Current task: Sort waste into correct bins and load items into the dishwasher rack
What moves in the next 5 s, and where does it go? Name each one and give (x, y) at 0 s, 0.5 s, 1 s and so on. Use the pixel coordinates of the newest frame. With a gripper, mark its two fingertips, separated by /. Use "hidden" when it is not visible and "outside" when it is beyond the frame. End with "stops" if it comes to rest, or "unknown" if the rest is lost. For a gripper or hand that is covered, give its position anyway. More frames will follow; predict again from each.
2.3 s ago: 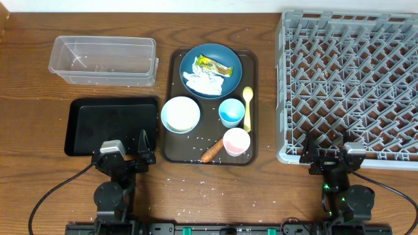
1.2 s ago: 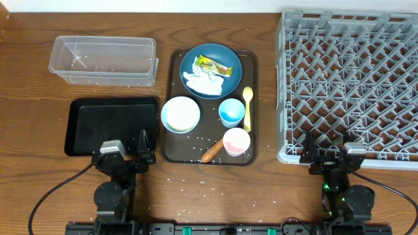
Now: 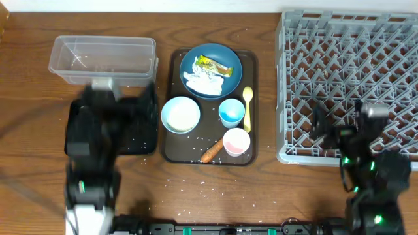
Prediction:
yellow-green snack wrapper: (214, 66) (214, 66) (214, 66) hidden hidden hidden (133, 63) stops
robot's left gripper: (117, 77)/(153, 78) (173, 31)/(205, 32) (191, 64)/(216, 55) (197, 78)/(220, 66) (208, 72)/(209, 72) (152, 28)/(152, 28) (111, 58)/(131, 44) (145, 54)/(170, 44) (202, 81)/(227, 74) (208, 83)/(213, 82) (195, 72)/(195, 72)
robot's right gripper: (314, 100)/(352, 98) (302, 85)/(335, 86) (300, 92)/(333, 93) (299, 95)/(332, 97) (299, 96)/(332, 97) (299, 96)/(332, 97) (299, 96)/(332, 97) (299, 96)/(332, 97) (299, 99)/(331, 101) stops

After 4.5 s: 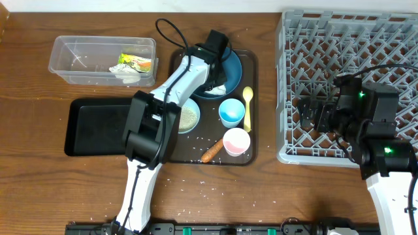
crumpled white napkin: (209, 83) (201, 76) (135, 66) (131, 69) stops
light blue bowl: (180, 115) (180, 115) (180, 115) (180, 115) (180, 115) (180, 115) (180, 115) (180, 112) (163, 106) (137, 110) (118, 111)
white rice: (182, 117) (182, 117) (182, 117) (182, 117) (182, 117) (182, 117) (182, 117) (181, 116) (162, 112) (134, 124) (114, 134)
robot's left gripper: (208, 83)/(213, 82) (195, 72)/(195, 72) (125, 58)/(144, 49) (144, 83)/(167, 77) (192, 115)/(211, 116) (196, 121)/(206, 121) (196, 120)/(201, 120) (197, 116)/(198, 116) (167, 99)/(168, 98) (135, 105)/(135, 105) (114, 104)/(114, 104)

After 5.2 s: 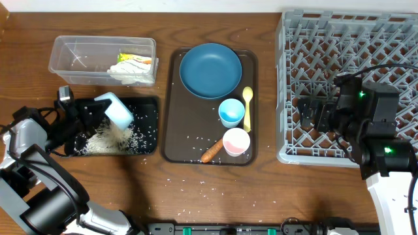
light blue bowl: (116, 111) (118, 111) (117, 110) (132, 111) (176, 114) (184, 118) (188, 119) stops
robot's left gripper: (111, 102)/(110, 102) (111, 102)/(111, 102) (110, 100)/(109, 100) (128, 101)/(127, 100) (182, 107)/(182, 107) (204, 119)/(204, 119) (193, 116)/(208, 120) (173, 108)/(194, 105) (195, 89)/(215, 89) (212, 105)/(225, 106) (223, 110)/(224, 110)
robot's right gripper: (298, 101)/(331, 103) (298, 101)/(331, 103) (298, 101)/(331, 103) (298, 99)/(331, 101) (299, 98)/(331, 100) (295, 97)/(327, 99) (262, 80)/(295, 77) (236, 95)/(255, 92) (246, 89)/(271, 87) (256, 87)/(282, 86) (256, 89)/(282, 89)

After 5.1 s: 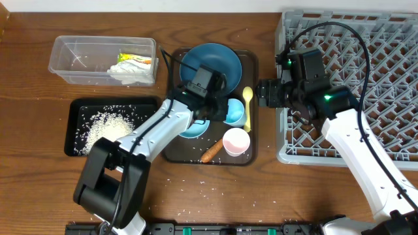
light blue cup: (233, 113) (211, 79) (205, 67) (210, 72) (227, 65) (278, 43) (325, 52) (325, 96) (325, 108) (321, 111) (321, 112)
robot's left gripper: (222, 109)/(222, 109) (186, 61)/(186, 60) (192, 67)/(192, 67) (201, 73)/(201, 73) (201, 74)/(202, 72) (189, 70)/(194, 67) (162, 89)/(170, 85) (159, 94)/(167, 90) (159, 96)/(168, 92) (166, 97)/(174, 94) (204, 114)/(217, 117)
robot's right gripper: (256, 89)/(282, 89) (231, 70)/(256, 57) (222, 80)/(231, 54) (213, 89)/(215, 67) (218, 83)/(220, 66) (274, 61)/(289, 59) (329, 49)/(353, 50) (315, 103)/(337, 104) (316, 113)/(336, 115) (309, 109)/(343, 113) (314, 85)/(351, 90)

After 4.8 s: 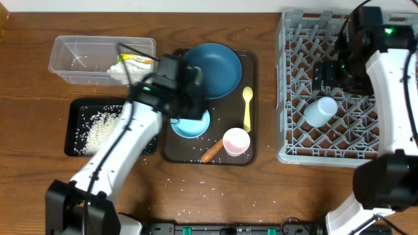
pink cup: (236, 142) (236, 142) (233, 143) (224, 109) (214, 80) (215, 78) (216, 77) (259, 72) (357, 96) (370, 119) (361, 124)
robot's left gripper: (195, 108)/(206, 109) (214, 124)/(230, 129) (221, 143)/(226, 145) (223, 114)/(224, 114) (204, 79)/(204, 79) (209, 80)/(209, 80) (208, 80)/(210, 79) (191, 83)/(200, 80) (172, 86)/(183, 83) stops
robot's right gripper: (313, 86)/(349, 91) (314, 83)/(350, 88) (314, 83)/(350, 88) (291, 68)/(322, 70) (244, 72)/(250, 59) (225, 87)/(217, 65) (220, 87)/(214, 72) (263, 70)/(272, 69) (366, 100)/(389, 110) (360, 112)/(382, 122) (349, 105)/(380, 121)

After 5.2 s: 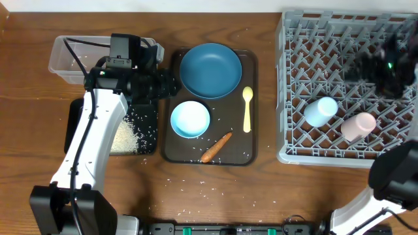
dark blue plate: (210, 71) (210, 71) (210, 72) (210, 73) (271, 46) (332, 18) (346, 30) (361, 42) (377, 49) (395, 52) (398, 54)
robot's left gripper: (168, 88)/(179, 85) (145, 99)/(160, 96) (137, 101)/(154, 98) (136, 101)/(155, 98) (132, 101)/(158, 97) (133, 97)/(158, 92) (133, 93)/(159, 87) (133, 93)/(158, 87) (133, 93)/(158, 87) (133, 89)/(159, 83) (133, 88)/(159, 82)
robot's right gripper: (344, 75)/(372, 88) (237, 47)/(262, 49) (237, 73)/(246, 74) (241, 74)/(241, 74) (273, 38)/(273, 38) (391, 10)/(391, 10) (407, 7)/(407, 7) (403, 14)/(403, 14) (400, 16)/(400, 16) outside outside

